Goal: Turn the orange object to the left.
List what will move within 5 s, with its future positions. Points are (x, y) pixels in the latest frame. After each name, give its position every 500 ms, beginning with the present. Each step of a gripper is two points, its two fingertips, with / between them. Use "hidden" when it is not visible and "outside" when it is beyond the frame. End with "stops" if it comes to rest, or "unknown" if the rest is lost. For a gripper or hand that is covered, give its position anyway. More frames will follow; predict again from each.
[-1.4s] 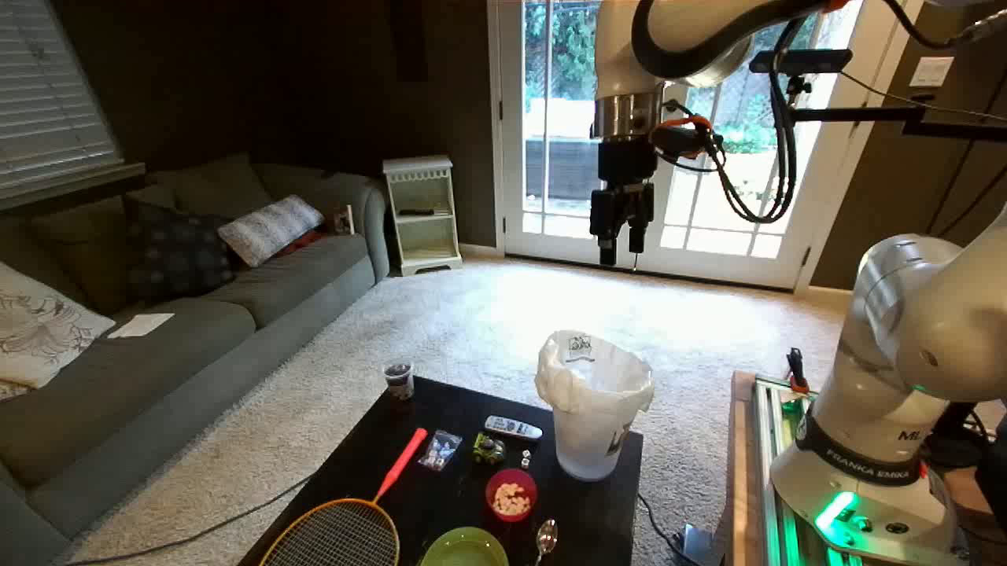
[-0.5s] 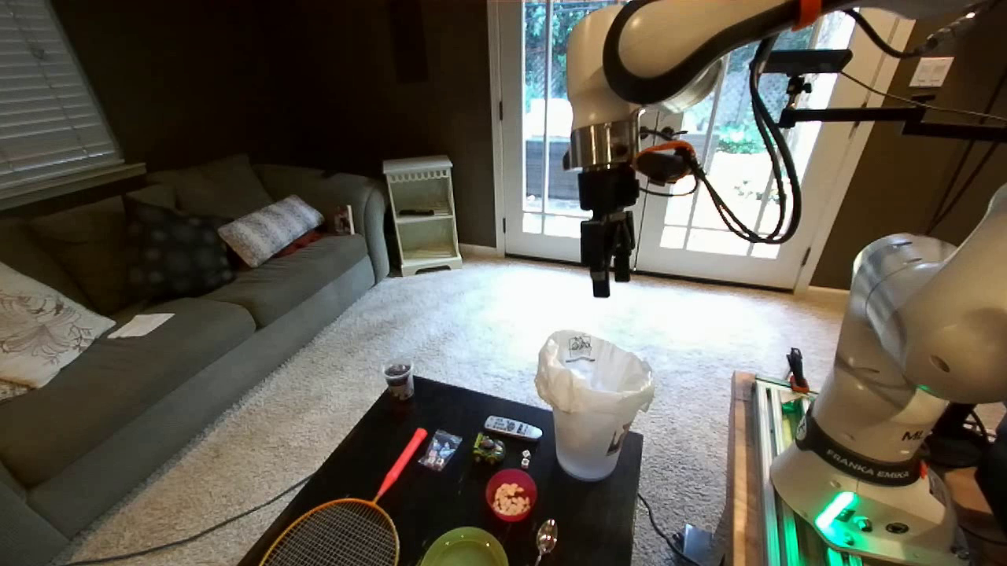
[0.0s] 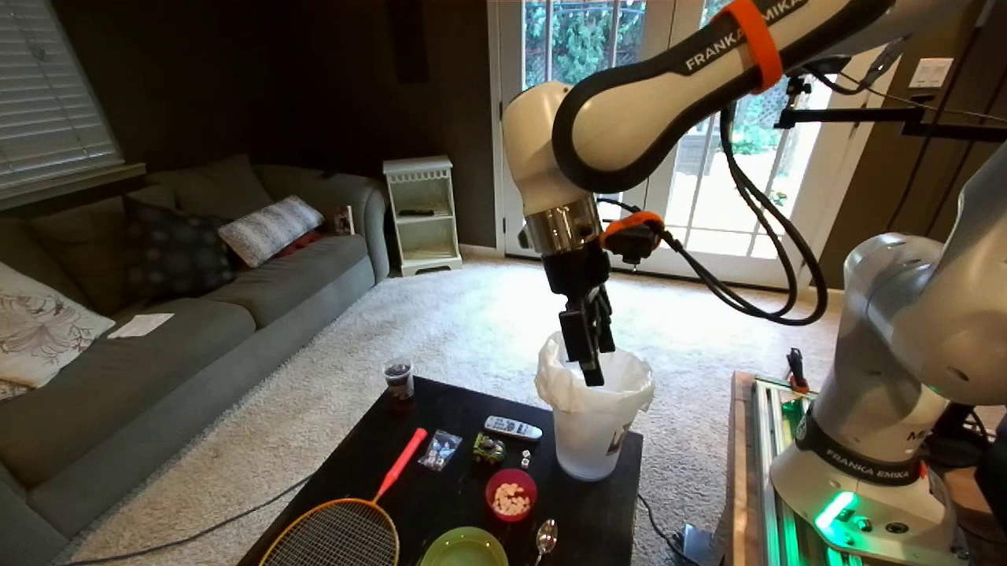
gripper: (607, 349)/(595, 380) (587, 397)/(581, 440) (586, 411)/(578, 455) (590, 429)/(588, 476) (605, 493)/(622, 555) (585, 532)/outside (584, 542)/outside (582, 544)/outside outside outside outside

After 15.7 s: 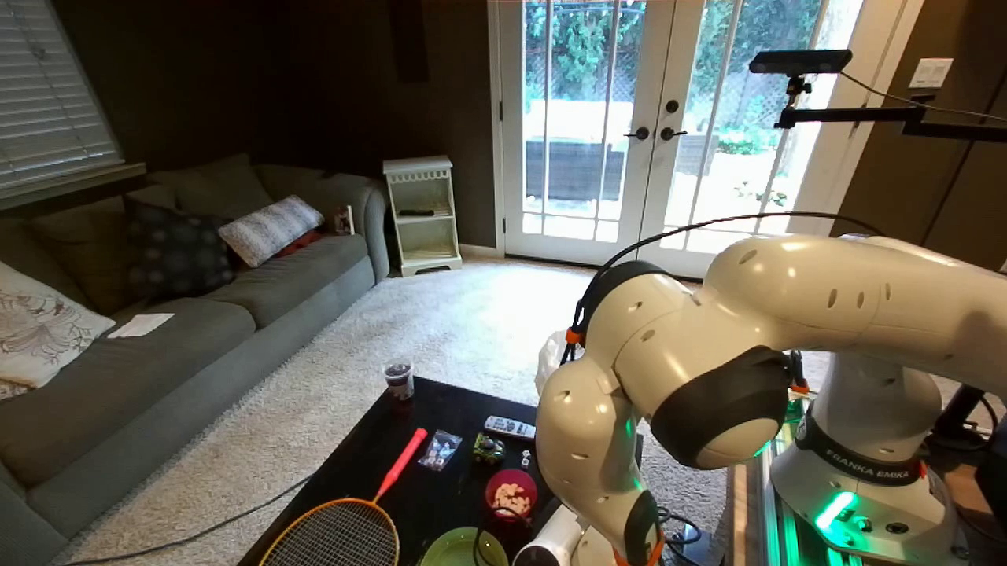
gripper: outside outside outside outside outside outside outside (591, 564)/outside (588, 558)/outside stops

